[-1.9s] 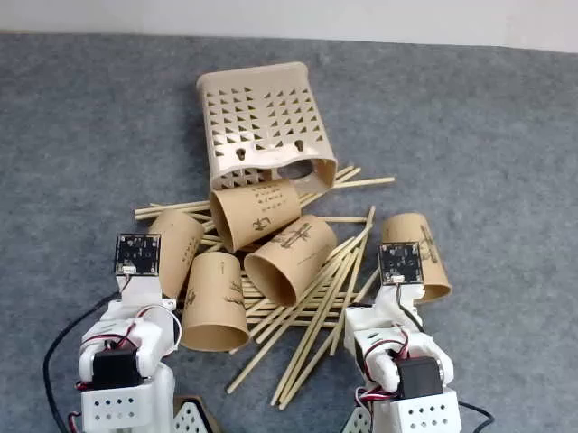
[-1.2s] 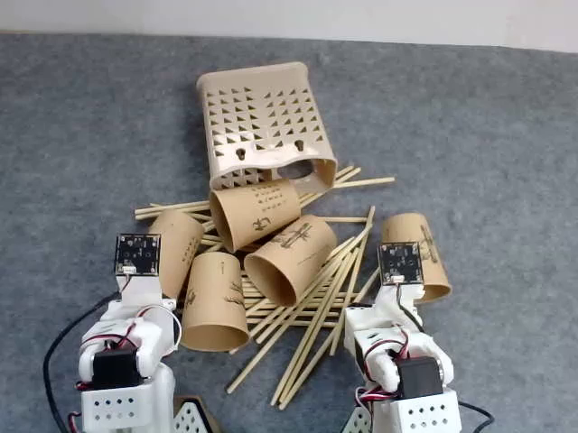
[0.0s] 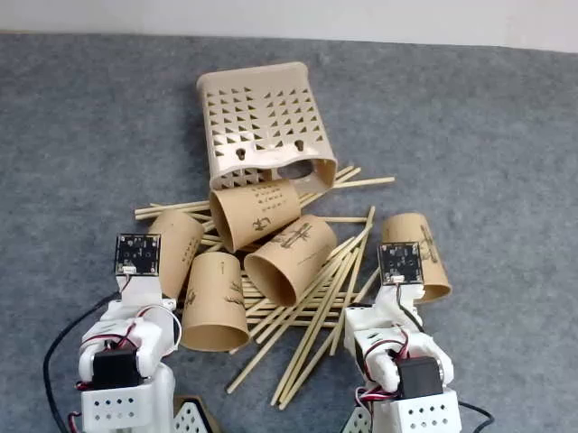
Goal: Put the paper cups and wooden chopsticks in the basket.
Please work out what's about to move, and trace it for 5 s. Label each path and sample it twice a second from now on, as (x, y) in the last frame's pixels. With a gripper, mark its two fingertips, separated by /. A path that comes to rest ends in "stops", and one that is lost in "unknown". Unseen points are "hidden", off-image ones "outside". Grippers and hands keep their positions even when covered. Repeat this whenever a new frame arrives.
right gripper: (374, 307)/(381, 307) (374, 307)/(381, 307) (374, 307)/(381, 307) (374, 307)/(381, 307) (374, 307)/(381, 307) (388, 301)/(396, 301) (398, 268)/(406, 268) (370, 222)/(381, 221) (337, 196)/(355, 192) (318, 188)/(346, 180) (317, 180)/(344, 174)

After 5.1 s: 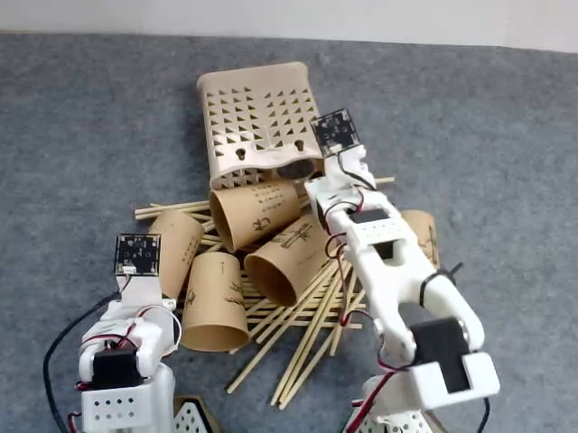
beige plastic basket: (266, 129) (268, 131) (270, 134) (281, 142) (290, 156) (292, 164) (289, 157) (282, 146) (275, 136) (283, 126) (284, 125)
brown paper cup: (254, 214) (255, 219) (257, 224) (260, 236) (275, 248) (291, 247) stops
brown paper cup: (290, 260) (291, 265) (293, 270) (302, 282) (316, 294) (326, 299) stops
brown paper cup: (215, 302) (214, 307) (213, 311) (212, 316) (209, 318) stops
right gripper: (317, 179)/(343, 173) (323, 174)/(342, 170) (330, 169)/(342, 167) (344, 172)/(353, 172) (355, 180)/(364, 180) (359, 181)/(368, 181) (357, 166)/(366, 166) (350, 151)/(359, 151) (343, 136)/(352, 136) (346, 123)/(355, 124) (345, 124)/(354, 125)

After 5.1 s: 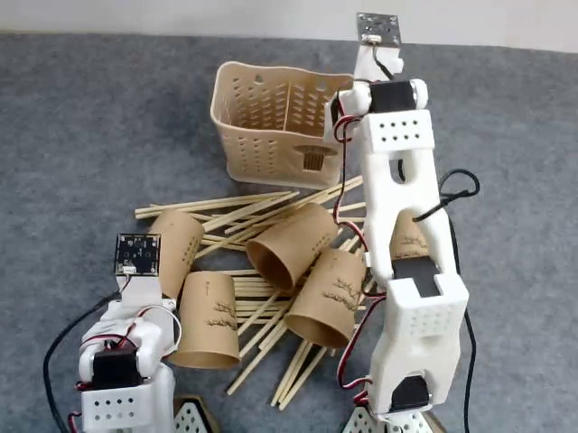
beige plastic basket: (284, 125) (275, 144) (280, 144) (287, 140) (293, 135) (293, 135) (293, 135) (289, 138) (279, 142) (269, 142) (268, 138)
right gripper: (344, 124)/(353, 125) (341, 132)/(350, 131) (343, 129)/(359, 129) (355, 136)/(377, 135) (365, 150)/(392, 148) (346, 130)/(377, 129) (344, 117)/(375, 117) (344, 121)/(367, 120) (338, 126)/(358, 125) (336, 129)/(359, 127) (340, 149)/(367, 143)

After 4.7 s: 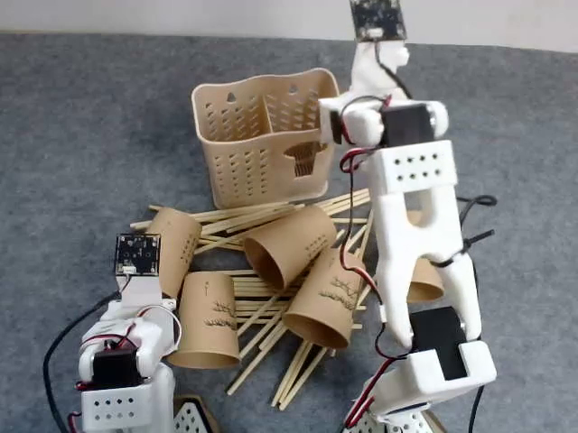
brown paper cup: (412, 256) (412, 256) (410, 256) (409, 255) (409, 254) (409, 244) (409, 221) (401, 192) (355, 145) (321, 115) (316, 102)
brown paper cup: (324, 299) (324, 299) (324, 299) (324, 299) (324, 299) (320, 303) (309, 313) (300, 321) stops
right gripper: (340, 126)/(367, 124) (340, 164)/(367, 156) (376, 254)/(401, 240) (388, 263)/(414, 248) (399, 272)/(427, 255) (411, 269)/(437, 254) (424, 246)/(440, 238) (426, 217)/(435, 215) (387, 166)/(396, 161) (352, 127)/(362, 121) (344, 109)/(363, 113)

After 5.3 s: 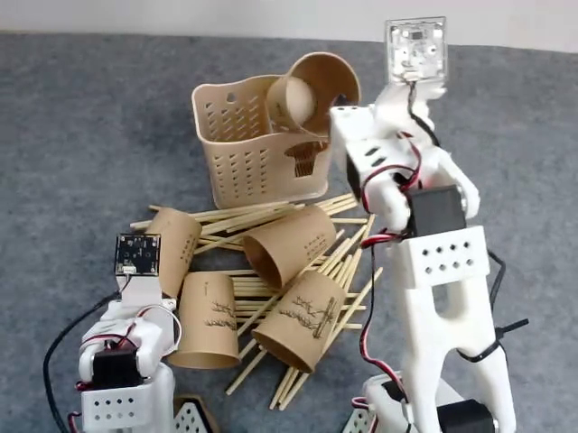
brown paper cup: (313, 94) (312, 94) (302, 91) (301, 99) (301, 106) (301, 112) stops
brown paper cup: (288, 246) (288, 246) (288, 246) (288, 246) (288, 246) (288, 246) (288, 246) (289, 244) (294, 238) (302, 231) (303, 231)
right gripper: (339, 97)/(364, 108) (293, 92)/(338, 96) (279, 86)/(319, 85) (281, 126)/(316, 121) (282, 166)/(313, 158) (282, 206)/(309, 194) (275, 244)/(299, 229) (272, 261)/(294, 244) (278, 255)/(297, 240) (285, 243)/(303, 231) (274, 252)/(294, 236)

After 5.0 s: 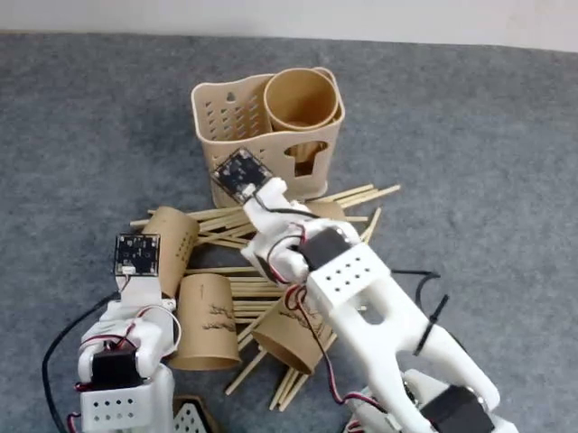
brown paper cup: (303, 231) (303, 231) (299, 233) (301, 235) (321, 233) (315, 239) (312, 243) (309, 244) (307, 242) (304, 237) (295, 206)
brown paper cup: (300, 323) (300, 323) (299, 323) (299, 325) (296, 334) (277, 355) (270, 355) stops
brown paper cup: (205, 322) (205, 322) (205, 322) (205, 324) (208, 335) (210, 345) stops
right gripper: (274, 252)/(294, 236) (282, 237)/(298, 226) (295, 234)/(307, 226) (311, 230)/(320, 224) (335, 224)/(344, 221) (343, 227)/(352, 224) (339, 234)/(348, 231) (334, 235)/(343, 233) (334, 234)/(343, 232) (333, 233)/(342, 231) (331, 202)/(340, 199)

